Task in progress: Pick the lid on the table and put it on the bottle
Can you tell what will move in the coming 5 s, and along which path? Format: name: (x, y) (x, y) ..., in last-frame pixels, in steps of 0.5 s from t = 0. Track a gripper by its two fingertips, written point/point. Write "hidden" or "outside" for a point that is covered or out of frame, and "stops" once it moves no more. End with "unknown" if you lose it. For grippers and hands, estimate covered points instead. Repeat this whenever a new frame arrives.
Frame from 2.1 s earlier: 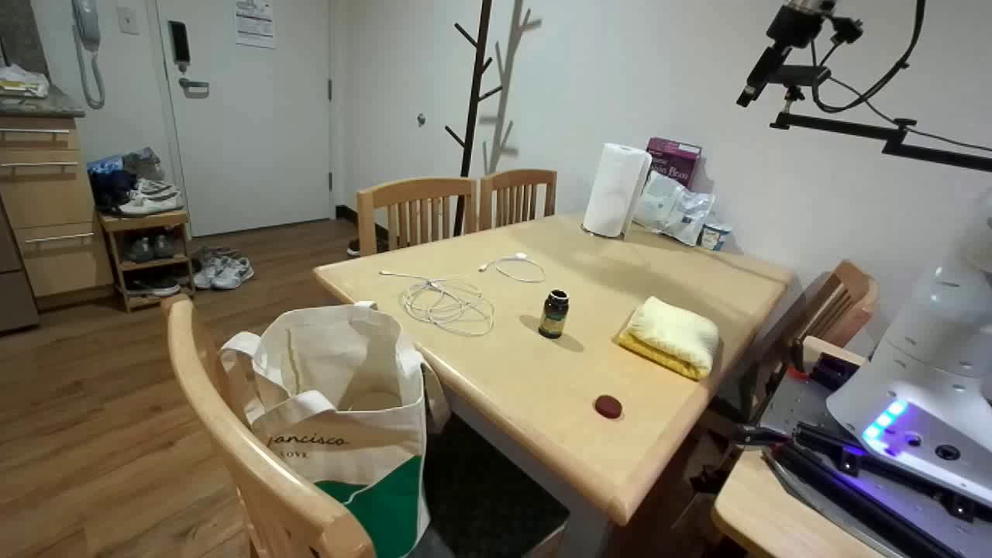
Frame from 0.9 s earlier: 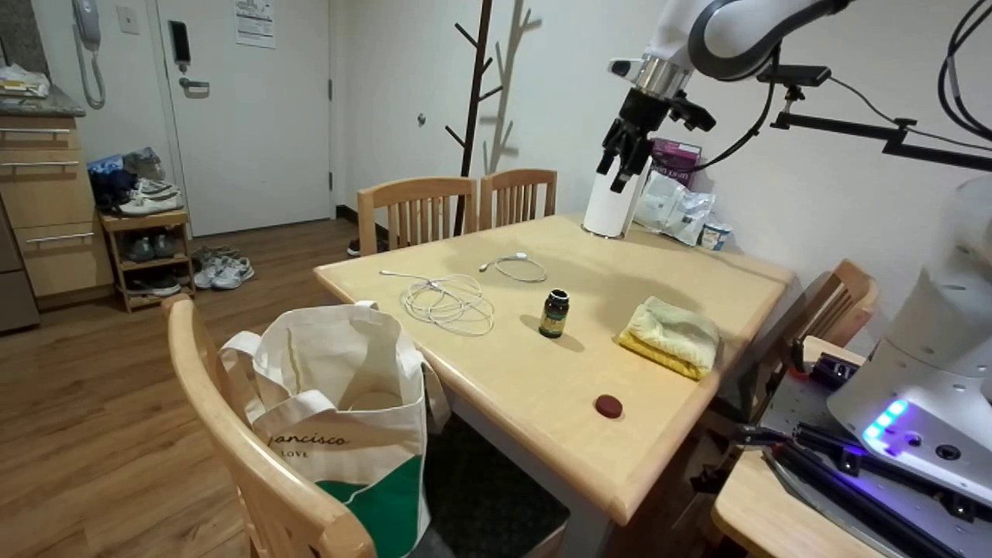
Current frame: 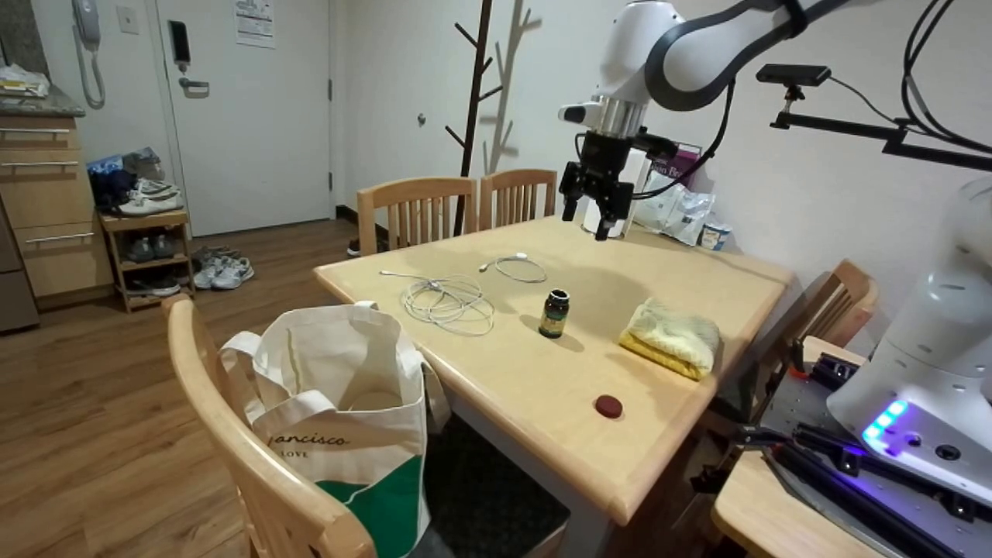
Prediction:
gripper: (569, 221)/(598, 239) (571, 258)/(612, 277) (566, 272)/(609, 292) (566, 329)/(611, 350) (581, 385)/(630, 410) (583, 385)/(631, 411) (579, 396)/(620, 418) (580, 402)/(610, 418) (579, 402)/(628, 428) (584, 397)/(628, 421) (593, 403)/(618, 417)

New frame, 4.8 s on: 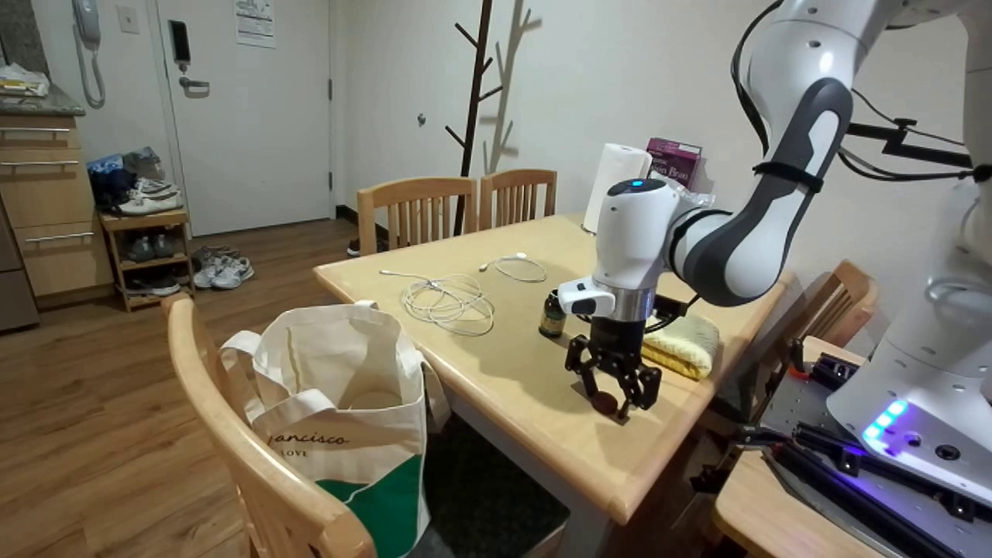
dark red lid: (603, 403) (601, 399) (592, 351) (583, 286) (562, 272) (541, 264) (534, 278) (527, 292) stops
gripper: (591, 401)/(622, 418) (591, 399)/(615, 413) (584, 351)/(603, 364) (575, 284)/(589, 298) (573, 255)/(577, 267) (544, 268)/(541, 277) (547, 281)/(544, 290) (561, 289)/(559, 299) (559, 270)/(558, 280) (574, 233)/(569, 244) (559, 233)/(549, 247)

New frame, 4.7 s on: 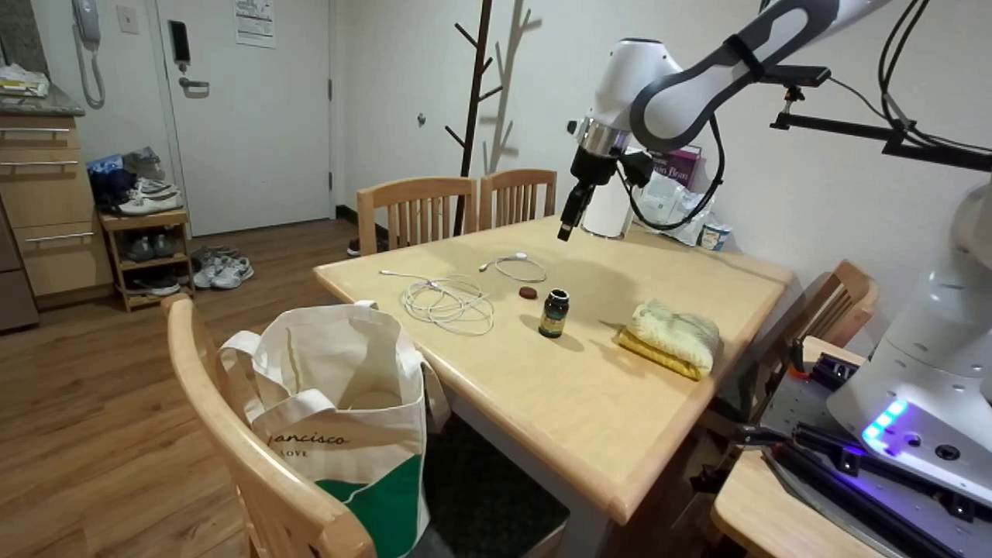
gripper: (572, 226)/(563, 239) (562, 235)/(547, 247) (557, 250)/(530, 255) (549, 266)/(517, 270) (544, 286)/(513, 291) (540, 287)/(509, 291) (529, 291)/(509, 292) (520, 283)/(517, 283) (527, 267)/(517, 267) (540, 279)/(514, 282) (544, 285)/(513, 290)

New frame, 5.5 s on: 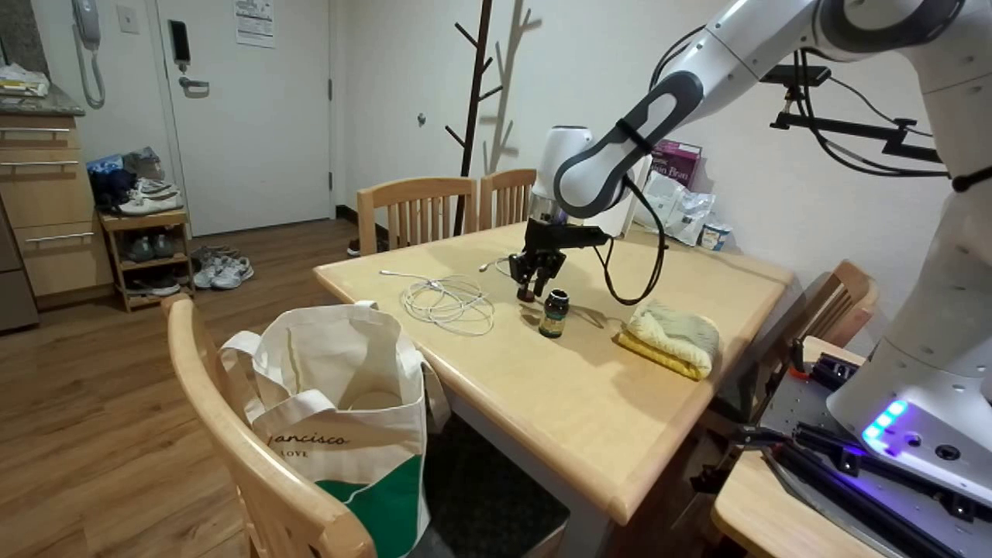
dark red lid: (525, 296) (525, 296) (525, 296) (525, 296) (524, 288) (523, 275) (536, 263) (565, 272) (569, 281) (566, 285) (563, 287)
gripper: (537, 295)/(522, 298) (543, 294)/(519, 298) (541, 290)/(512, 296) (535, 296)/(513, 301) (530, 297)/(517, 299) (530, 275)/(517, 278) (545, 265)/(533, 268) (576, 273)/(565, 277) (579, 283)/(568, 289) stops

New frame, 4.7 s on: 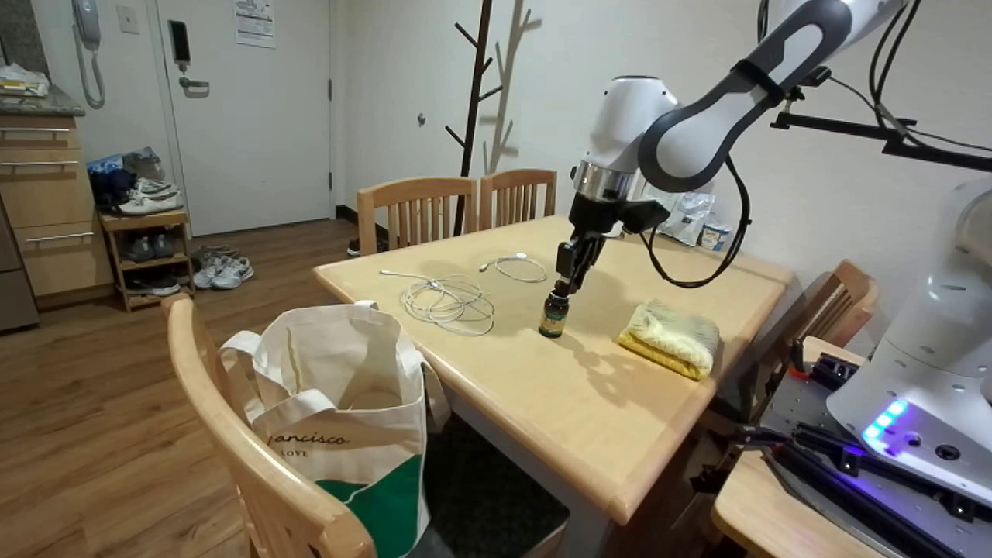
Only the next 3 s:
gripper: (574, 288)/(564, 293) (573, 286)/(563, 292) (567, 287)/(557, 292) (568, 290)/(558, 296) (567, 293)/(556, 299) (566, 296)/(551, 303) (571, 292)/(545, 303)

